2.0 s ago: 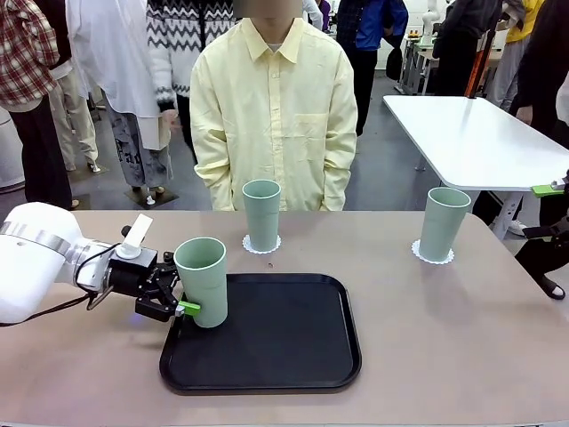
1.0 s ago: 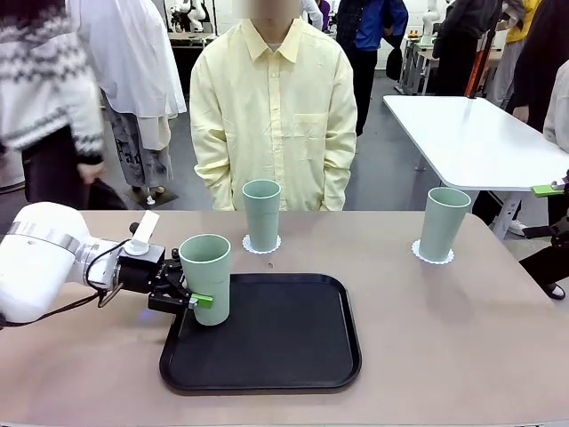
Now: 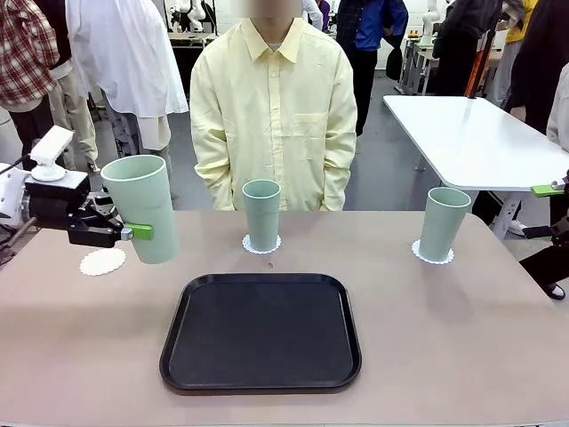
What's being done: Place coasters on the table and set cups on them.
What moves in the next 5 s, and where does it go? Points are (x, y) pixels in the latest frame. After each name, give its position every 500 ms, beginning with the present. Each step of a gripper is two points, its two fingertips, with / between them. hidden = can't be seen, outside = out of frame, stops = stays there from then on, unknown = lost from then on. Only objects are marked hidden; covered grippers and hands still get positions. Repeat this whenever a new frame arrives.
light green cup: (142, 207) (142, 208) (103, 185) (92, 182) (82, 180) (83, 184) (86, 196) (86, 210) (85, 222) (88, 226) (89, 229)
robot's left gripper: (153, 233)/(164, 207) (152, 233)/(163, 207) (117, 206)/(121, 186) (99, 198)/(98, 180) (96, 197)/(95, 180) (97, 198)/(95, 181) (102, 217)/(102, 198) (97, 229)/(98, 211) (97, 239)/(101, 221) (99, 242)/(103, 224) (99, 244)/(104, 225)

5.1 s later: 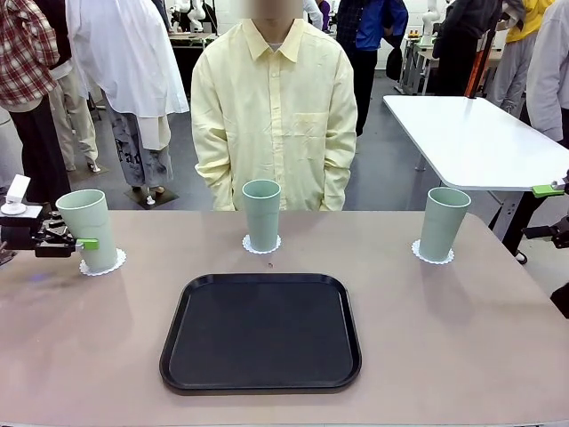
robot's left gripper: (99, 245)/(104, 226) (98, 251)/(104, 230) (95, 253)/(102, 230) (90, 261)/(97, 236) (78, 262)/(84, 235) (60, 256)/(64, 227) (20, 233)/(22, 201) outside (15, 181)/outside stops

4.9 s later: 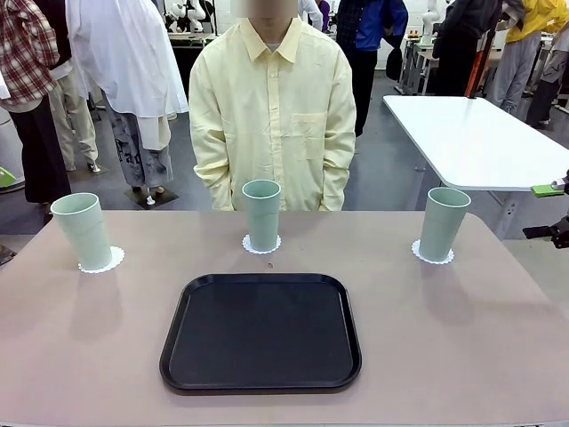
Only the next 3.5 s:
robot's left gripper: (11, 182)/outside (10, 184)/outside outside outside outside outside outside outside

